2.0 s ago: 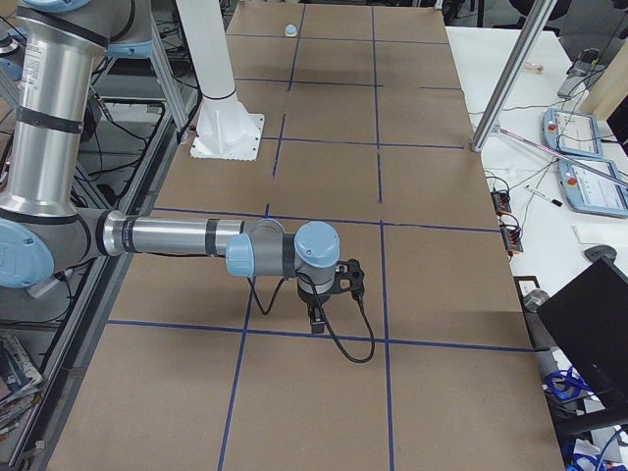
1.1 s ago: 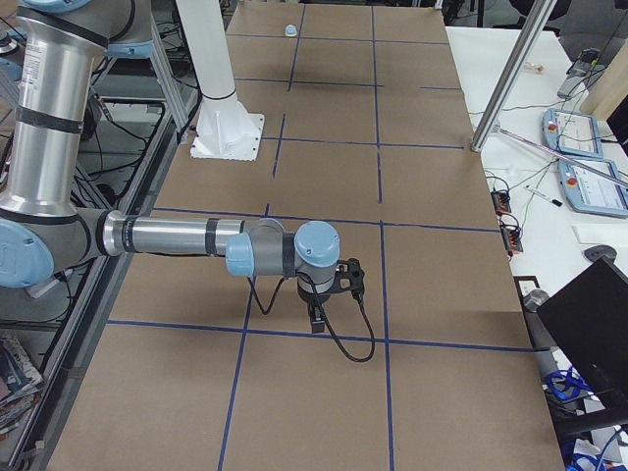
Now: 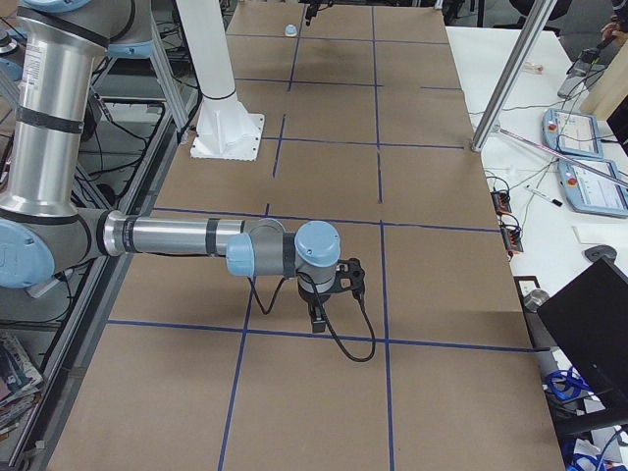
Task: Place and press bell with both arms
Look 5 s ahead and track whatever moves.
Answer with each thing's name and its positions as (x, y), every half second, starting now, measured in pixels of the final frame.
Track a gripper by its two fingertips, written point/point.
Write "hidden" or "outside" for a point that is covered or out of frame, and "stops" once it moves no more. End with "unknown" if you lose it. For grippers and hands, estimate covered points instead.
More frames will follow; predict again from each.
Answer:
small white and blue bell: (290, 30) (290, 30) (290, 30) (292, 30) (296, 30) (312, 29) (336, 30) (343, 57) (355, 82) (367, 107) (378, 129)
left gripper: (306, 26)/(308, 24) (299, 28)/(301, 25) (291, 30)/(295, 27) (289, 31)/(293, 28) (293, 31)/(297, 28) (308, 30)/(312, 27) (332, 32)/(335, 28) (340, 59)/(343, 55) (352, 84)/(355, 80) (365, 110)/(367, 104) (377, 132)/(378, 126)

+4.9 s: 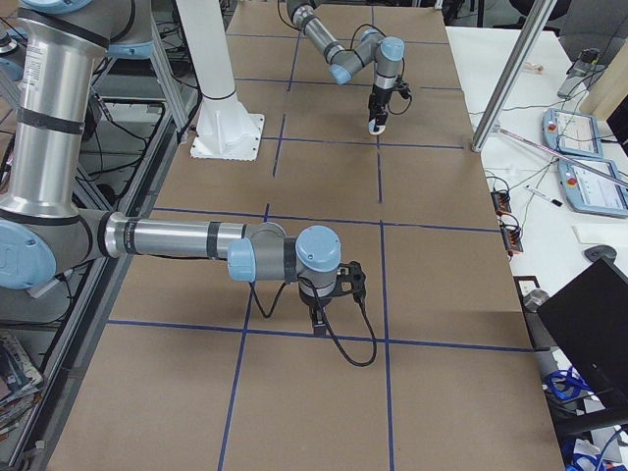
small white and blue bell: (377, 127) (384, 137) hidden hidden hidden hidden (385, 138) stops
left gripper: (375, 130)/(377, 124) (383, 141)/(384, 134) (379, 117)/(380, 111) (373, 88)/(374, 83) (368, 59)/(369, 55) outside outside outside outside outside outside
right gripper: (319, 336)/(320, 333) (320, 336)/(321, 333) (337, 302)/(338, 300) (356, 265)/(357, 262) (375, 227)/(376, 224) (382, 179)/(383, 177) (386, 134)/(387, 132) (387, 126)/(388, 124) (386, 130)/(387, 128) (386, 133)/(387, 131) (387, 124)/(388, 122)

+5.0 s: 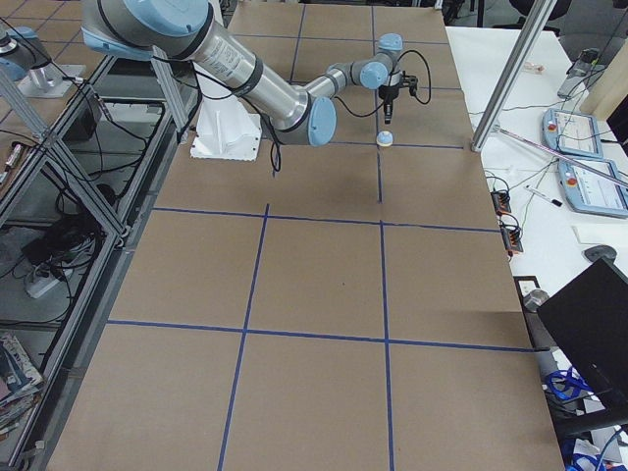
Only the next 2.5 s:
right gripper: (387, 124)/(388, 122) (398, 131)/(399, 129) (398, 158)/(400, 156) (375, 223)/(378, 221) (353, 289)/(356, 287) (332, 318)/(335, 316)

